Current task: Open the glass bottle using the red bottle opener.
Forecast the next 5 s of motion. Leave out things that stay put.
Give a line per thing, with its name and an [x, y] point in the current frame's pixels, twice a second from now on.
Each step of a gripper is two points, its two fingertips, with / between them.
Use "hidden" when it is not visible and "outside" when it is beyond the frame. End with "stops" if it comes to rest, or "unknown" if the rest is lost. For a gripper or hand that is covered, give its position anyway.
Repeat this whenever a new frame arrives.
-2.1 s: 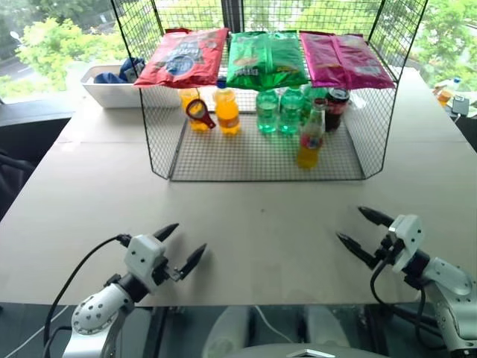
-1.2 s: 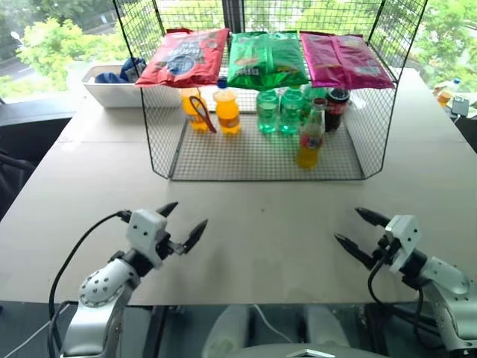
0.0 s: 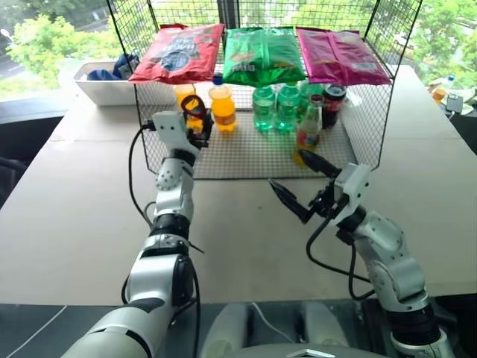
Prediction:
red bottle opener: [196, 110] [194, 106] [224, 128] [269, 180] [281, 198] [283, 201] [315, 195] [352, 170] [362, 156] [361, 155] [359, 152]
left gripper: [181, 107]/[209, 108] [196, 104]/[201, 103] [229, 125]/[233, 127] [278, 181]/[282, 184] [290, 198]/[293, 203] [292, 201]/[296, 206] [284, 178]/[292, 188] [280, 133]/[299, 148] [289, 115]/[314, 131] [302, 119]/[329, 134] [303, 118]/[327, 132]
right gripper: [268, 179]/[298, 150] [268, 185]/[297, 154] [269, 194]/[295, 166] [267, 236]/[283, 213] [255, 237]/[267, 219] [260, 231]/[264, 226] [291, 218]/[294, 214] [323, 186]/[326, 183] [331, 170]/[336, 166] [332, 168]/[338, 165] [333, 164]/[339, 161]

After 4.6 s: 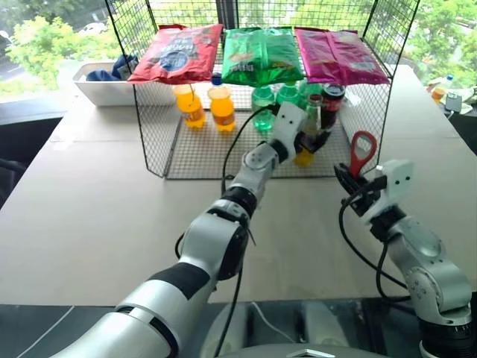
red bottle opener: [360, 154] [359, 152] [358, 149] [356, 148] [364, 134] [363, 119] [361, 120] [357, 119] [352, 118] [316, 137] [277, 165]
glass bottle of orange soda: [309, 133] [307, 131] [306, 130] [306, 133] [258, 155] [247, 185] [251, 194] [252, 195] stops
left gripper: [304, 116]/[331, 131] [302, 119]/[326, 132] [300, 121]/[321, 133] [301, 125]/[325, 139] [254, 148]/[277, 165] [250, 173]/[267, 198] [253, 175]/[273, 206] [253, 169]/[274, 202] [254, 165]/[272, 194] [256, 167]/[268, 183] [258, 167]/[268, 182]
right gripper: [334, 166]/[339, 163] [333, 164]/[338, 160] [332, 161]/[338, 157] [330, 160]/[336, 157] [338, 147]/[344, 143] [334, 133]/[340, 129] [332, 134]/[338, 131] [330, 133]/[335, 129] [324, 132]/[330, 128] [301, 149]/[307, 144] [278, 170]/[285, 164]

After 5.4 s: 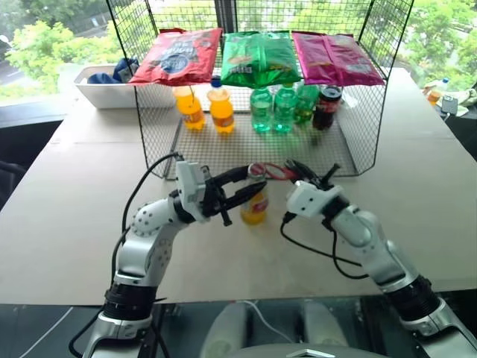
red bottle opener: [278, 172] [263, 193] [241, 224] [220, 254] [218, 259] stops
left gripper: [258, 167]/[268, 181] [257, 167]/[267, 182] [257, 168]/[266, 182] [256, 168]/[265, 183] [256, 168]/[265, 183] [257, 168]/[266, 183] [248, 173]/[265, 201] [245, 175]/[258, 205] [233, 193]/[242, 227] [215, 242]/[214, 279] [214, 250]/[213, 281]
right gripper: [284, 165]/[289, 160] [279, 163]/[288, 151] [271, 166]/[287, 145] [263, 169]/[285, 138] [288, 163]/[317, 136] [302, 194]/[333, 183] [302, 192]/[333, 181] [300, 186]/[332, 181] [302, 186]/[332, 181] [309, 184]/[339, 180] [313, 181]/[344, 177]

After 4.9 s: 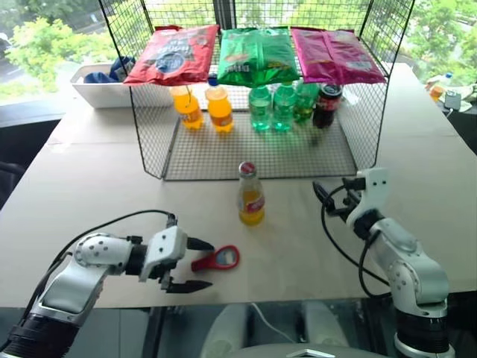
red bottle opener: [217, 260] [221, 262] [223, 248] [251, 230] [282, 205] [281, 144] [280, 95] [285, 79] [291, 94] [292, 101] [288, 101]
left gripper: [215, 248]/[213, 284] [212, 257]/[212, 268] [217, 251]/[220, 258] [245, 238]/[250, 247] [278, 220]/[282, 227] [277, 167]/[282, 174] [276, 123]/[282, 129] [281, 104]/[286, 110] [287, 115]/[291, 121] [288, 122]/[292, 127] [284, 123]/[290, 131]
right gripper: [313, 181]/[344, 177] [312, 180]/[344, 177] [310, 178]/[341, 175] [320, 181]/[345, 178] [338, 188]/[336, 180] [336, 171]/[334, 162] [334, 153]/[332, 142] [324, 127]/[326, 118] [303, 112]/[315, 107] [291, 112]/[304, 108] [283, 113]/[291, 111]

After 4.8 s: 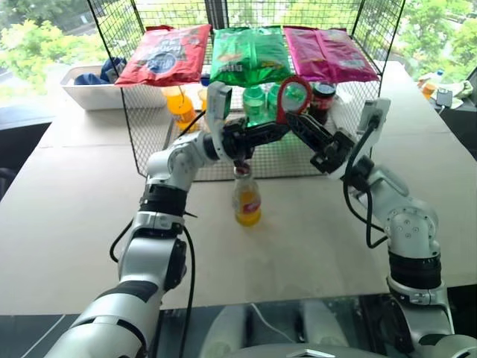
red bottle opener: [291, 101] [283, 99] [291, 98] [296, 99] [280, 122] [273, 126] [278, 112] [283, 107] [286, 108] [299, 105] [330, 96]
left gripper: [287, 123]/[291, 128] [280, 124]/[289, 136] [277, 121]/[281, 132] [275, 117]/[274, 126] [274, 109]/[278, 115] [274, 105]/[279, 108] [279, 91]/[284, 93] [284, 85]/[288, 87] [287, 86]/[292, 88] [285, 87]/[288, 90] [278, 89]/[278, 94]
right gripper: [285, 114]/[295, 112] [279, 110]/[284, 109] [286, 107]/[291, 106] [291, 108]/[296, 106] [276, 131]/[281, 128] [270, 133]/[274, 131] [276, 133]/[287, 127] [269, 136]/[286, 126] [262, 136]/[273, 130] [273, 131]/[278, 128] [300, 119]/[305, 116]

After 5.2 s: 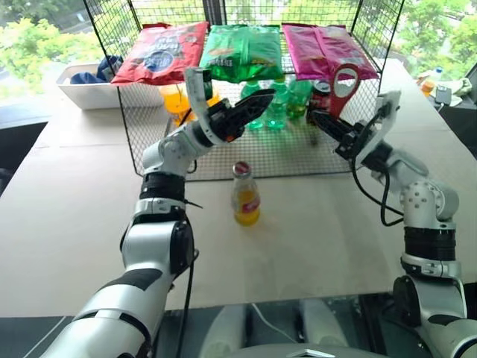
red bottle opener: [343, 92] [370, 110] [373, 105] [376, 107] [378, 106] [378, 106] [377, 106] [376, 107] [373, 107] [374, 102] [373, 97]
red snack bag: [164, 54] [158, 64] [168, 67] [166, 59] stops
left gripper: [275, 90]/[274, 95] [221, 122]/[211, 132] [223, 124]/[218, 142] [243, 110]/[235, 128] [245, 117]/[234, 132] [250, 102]/[239, 113] [260, 90]/[244, 99] [258, 100]/[233, 113] [244, 107]/[210, 127] [243, 136]/[235, 164] [246, 160]/[260, 197]
right gripper: [311, 114]/[315, 111] [338, 128]/[342, 125] [341, 121]/[345, 119] [344, 123]/[348, 121] [345, 123]/[349, 120] [344, 123]/[349, 120] [344, 123]/[348, 121] [343, 123]/[347, 121] [341, 123]/[345, 121] [340, 118]/[345, 116] [338, 113]/[343, 111]

